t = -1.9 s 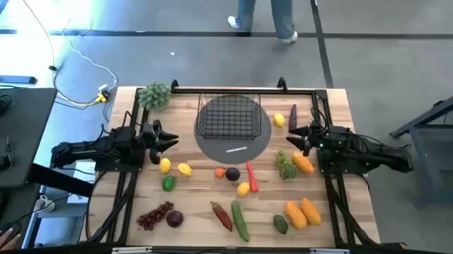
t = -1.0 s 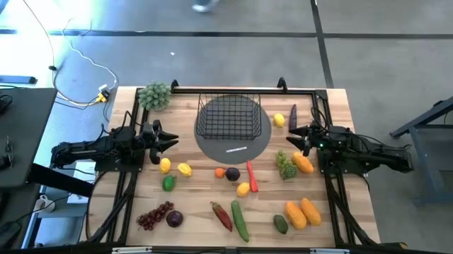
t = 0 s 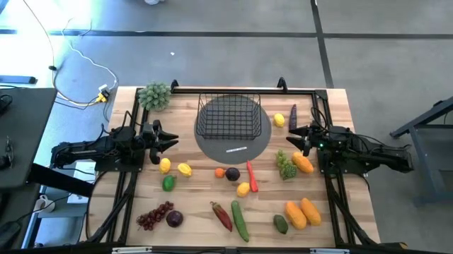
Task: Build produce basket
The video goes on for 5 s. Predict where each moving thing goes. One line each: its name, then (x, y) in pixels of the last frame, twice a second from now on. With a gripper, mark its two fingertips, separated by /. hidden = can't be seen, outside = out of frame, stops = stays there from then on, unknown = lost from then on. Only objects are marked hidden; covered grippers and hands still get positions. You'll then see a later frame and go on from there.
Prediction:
robot's left gripper: (179, 138)/(179, 141) (179, 138)/(179, 141) (178, 134)/(179, 138) (178, 134)/(178, 137) (178, 134)/(178, 137) (178, 132)/(178, 139) (173, 130)/(171, 140) (177, 133)/(174, 146) (187, 145)/(183, 157) (190, 160)/(185, 170) (190, 165)/(185, 175)

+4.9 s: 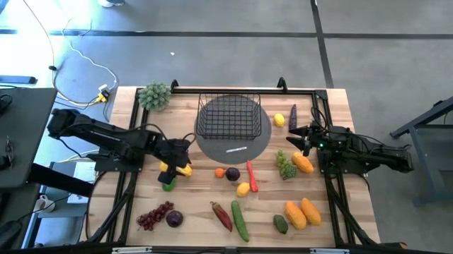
yellow lemon: (185, 169) (185, 169) (185, 169) (185, 170) (187, 170) (196, 159) (209, 140) (215, 112) (214, 92) (216, 93) (217, 102)
robot's left gripper: (190, 165)/(185, 175) (188, 164)/(183, 174) (186, 165)/(181, 174) (185, 166)/(181, 174) (183, 167)/(181, 171) (194, 157)/(192, 161) (209, 137)/(208, 142) (214, 108)/(214, 113) (209, 89)/(212, 93) (213, 95)/(216, 99) (210, 103)/(212, 107)

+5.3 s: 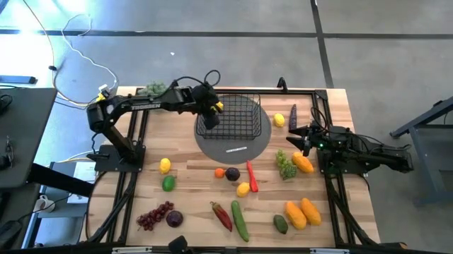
yellow lemon: (217, 107) (214, 113) (211, 119) stops
robot's left gripper: (212, 108)/(214, 112) (211, 107)/(214, 113) (210, 103)/(214, 111) (214, 92)/(219, 100) (206, 102)/(211, 110) (199, 107)/(204, 116) (196, 110)/(201, 118) (196, 109)/(201, 118) (195, 110)/(200, 118) (187, 121)/(191, 130) (182, 127)/(186, 136)
robot's right gripper: (286, 138)/(288, 131) (286, 137)/(288, 131) (286, 138)/(288, 131) (286, 138)/(288, 131) (286, 137)/(288, 131) (286, 137)/(288, 132) (286, 139)/(288, 134) (288, 142)/(291, 138) (293, 141)/(299, 137) (294, 150)/(302, 145) (295, 156)/(304, 151)

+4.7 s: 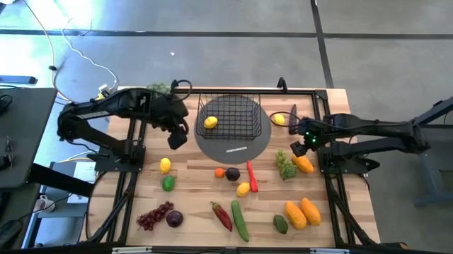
orange papaya: (303, 163) (303, 163) (303, 163) (304, 163) (305, 163) (304, 162) (292, 145) (273, 121) (258, 102) (249, 102) (242, 109)
robot's left gripper: (183, 124)/(187, 133) (181, 129)/(185, 138) (181, 130)/(184, 139) (181, 130)/(184, 139) (181, 130)/(184, 139) (181, 130)/(184, 139) (181, 128)/(184, 138) (182, 126)/(186, 134) (186, 116)/(192, 124) (185, 113)/(192, 120) (185, 113)/(192, 120)
robot's right gripper: (294, 153)/(302, 149) (295, 157)/(304, 152) (298, 161)/(307, 155) (299, 163)/(309, 157) (301, 163)/(308, 159) (301, 161)/(305, 159) (290, 152)/(296, 150) (273, 124)/(278, 123) (257, 100)/(261, 98) (247, 106)/(250, 103) (241, 112)/(245, 109)

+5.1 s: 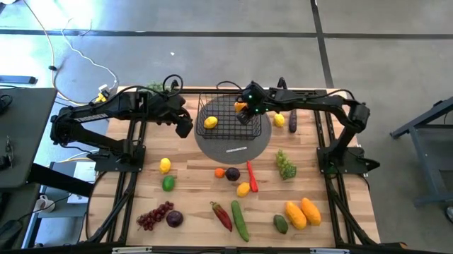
orange papaya: (241, 109) (242, 110) (233, 117) (226, 123) stops
yellow lemon: (165, 166) (165, 166) (165, 166) (165, 166) (165, 166) (165, 166) (165, 166) (165, 166) (165, 166) (164, 165) (174, 148)
robot's left gripper: (185, 113)/(192, 120) (185, 113)/(192, 120) (186, 116)/(192, 123) (181, 117)/(187, 124) (170, 127)/(178, 131) (162, 146)/(172, 149) (158, 160)/(168, 162) (159, 163)/(169, 164) (160, 165)/(169, 166) (160, 165)/(166, 166) (176, 149)/(181, 149)
robot's right gripper: (241, 112)/(245, 109) (243, 114)/(248, 109) (243, 113)/(250, 108) (243, 109)/(251, 104) (247, 104)/(254, 98) (248, 104)/(256, 99) stops

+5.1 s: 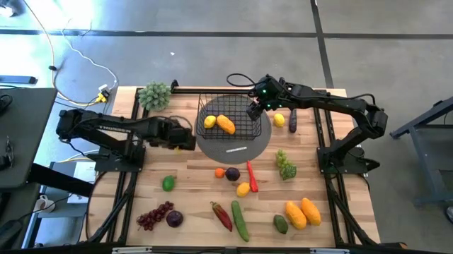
yellow lemon: (176, 144) (193, 108) (208, 95) (213, 98) (216, 104) (220, 110) stops
robot's left gripper: (178, 143)/(183, 143) (188, 106)/(193, 108) (206, 93)/(210, 96) (214, 102)/(218, 107) (210, 106)/(216, 113) (211, 98)/(217, 107) (206, 89)/(210, 98) (189, 99)/(193, 108) (186, 114)/(190, 122) (184, 118)/(188, 126) (186, 122)/(189, 130)
robot's right gripper: (249, 107)/(256, 101) (249, 105)/(257, 100) (251, 105)/(259, 102) (253, 107)/(262, 104) (256, 109)/(264, 106) (258, 110)/(267, 107) (272, 105)/(282, 103) (277, 125)/(286, 123) (278, 148)/(288, 145) (264, 162)/(274, 161) (272, 185)/(282, 182)

